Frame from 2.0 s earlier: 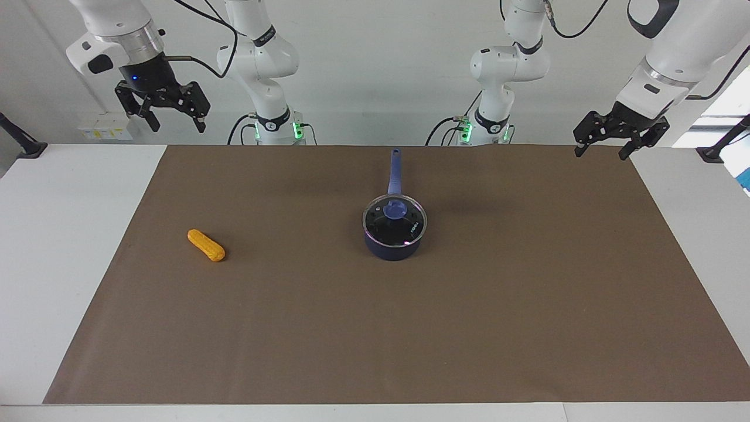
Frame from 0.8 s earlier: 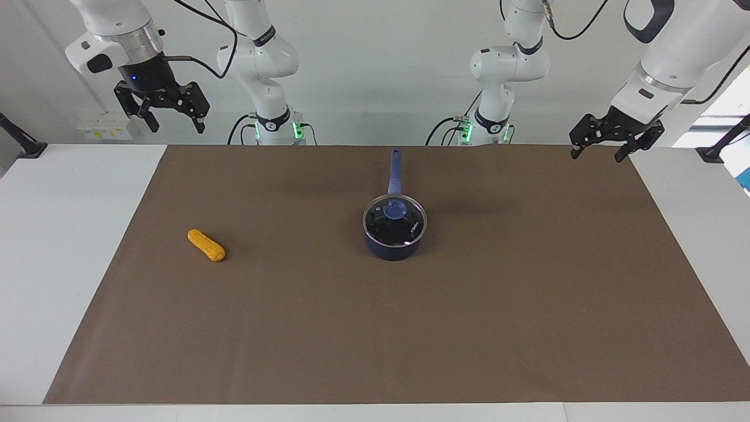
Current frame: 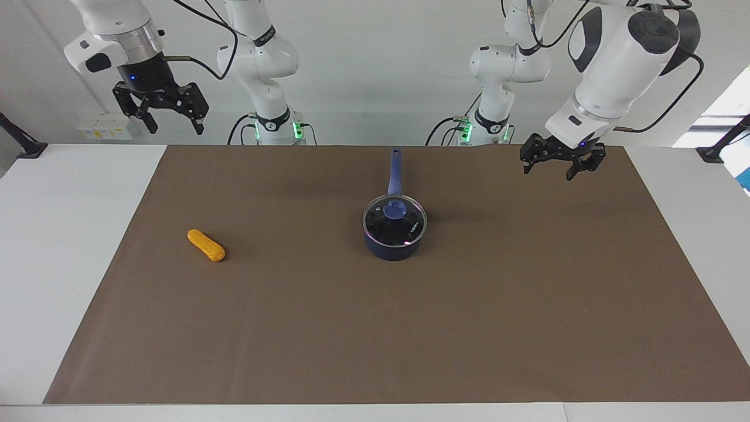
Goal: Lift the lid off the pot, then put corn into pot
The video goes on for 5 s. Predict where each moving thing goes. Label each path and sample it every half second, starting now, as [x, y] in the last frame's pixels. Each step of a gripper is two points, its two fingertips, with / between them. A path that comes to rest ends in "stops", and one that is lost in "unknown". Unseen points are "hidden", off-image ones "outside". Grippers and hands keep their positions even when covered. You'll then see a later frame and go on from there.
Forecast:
glass lid with blue knob: [394, 220] [394, 220] [394, 220] [394, 220] [394, 220] [394, 220] [394, 220] [393, 217] [419, 217] [482, 214] [551, 206]
yellow corn cob: [206, 245] [206, 245] [206, 245] [206, 245] [206, 245] [206, 245] [206, 245] [206, 245] [207, 246] [201, 228] [232, 207]
robot's left gripper: [515, 175]/[554, 180] [477, 185]/[515, 189] [429, 197]/[464, 198] [387, 212]/[420, 211] [379, 216]/[411, 214] [378, 215]/[411, 213] [384, 216]/[404, 215] [385, 214]/[400, 213] [409, 214]/[425, 213] [473, 209]/[491, 210] [549, 202]/[567, 204]
robot's right gripper: [156, 131]/[199, 132] [156, 131]/[199, 132] [157, 131]/[200, 132] [158, 145]/[201, 144] [165, 198]/[204, 186] [186, 229]/[215, 207] [195, 249]/[218, 223] [196, 259]/[218, 235] [204, 254]/[212, 244] [194, 235]/[206, 227] [226, 212]/[241, 206]

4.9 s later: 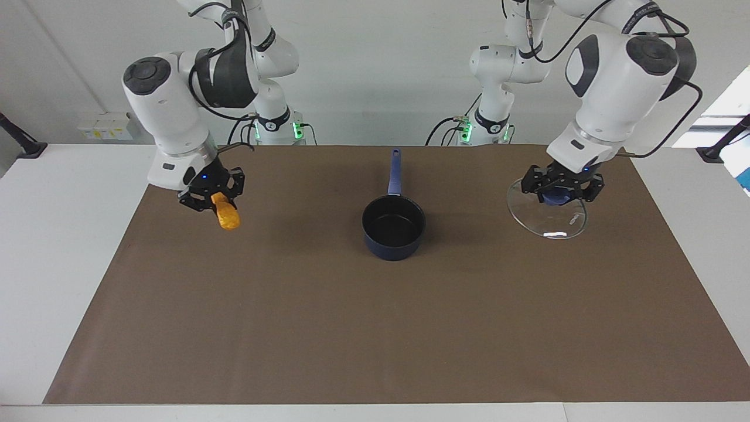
glass lid with blue knob: [547, 209] [581, 186] [575, 188] [576, 196] [572, 204] [564, 210] stops
yellow corn cob: [223, 209] [305, 196] [363, 207] [393, 217] [398, 224] [400, 226] [398, 229] [396, 231] [389, 231] stops
robot's left gripper: [542, 204]/[560, 206] [574, 183]/[593, 185] [565, 181]/[582, 183] [570, 195]/[586, 197] [568, 202]/[582, 204] [558, 208]/[572, 210] [553, 210]/[574, 213] [565, 212]/[597, 215] [566, 206]/[601, 206] [577, 189]/[615, 189] [586, 170]/[626, 171]
robot's right gripper: [220, 214]/[234, 208] [298, 199]/[312, 196] [361, 204]/[374, 201] [389, 219]/[401, 216] [390, 226]/[402, 222] [395, 227]/[406, 223] [392, 230]/[403, 226] [385, 231]/[409, 222] [358, 220]/[392, 211] [289, 206]/[329, 203] [220, 175]/[262, 176]

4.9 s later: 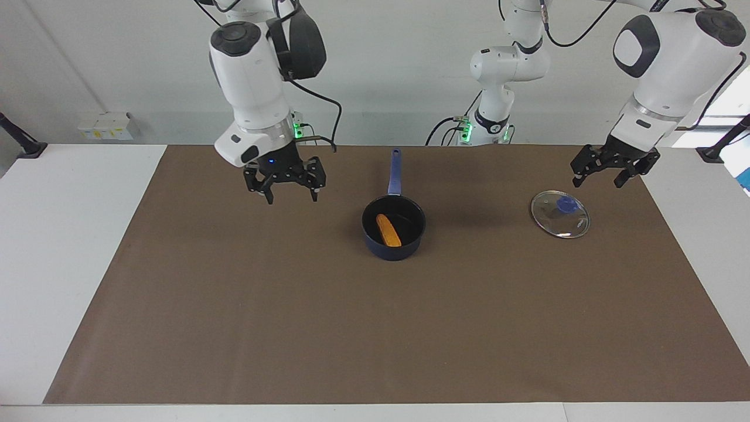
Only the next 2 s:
robot's right gripper: [232, 184]/[273, 185] [191, 148]/[232, 151] [170, 122]/[212, 125] [167, 124]/[210, 126] [164, 124]/[208, 125]

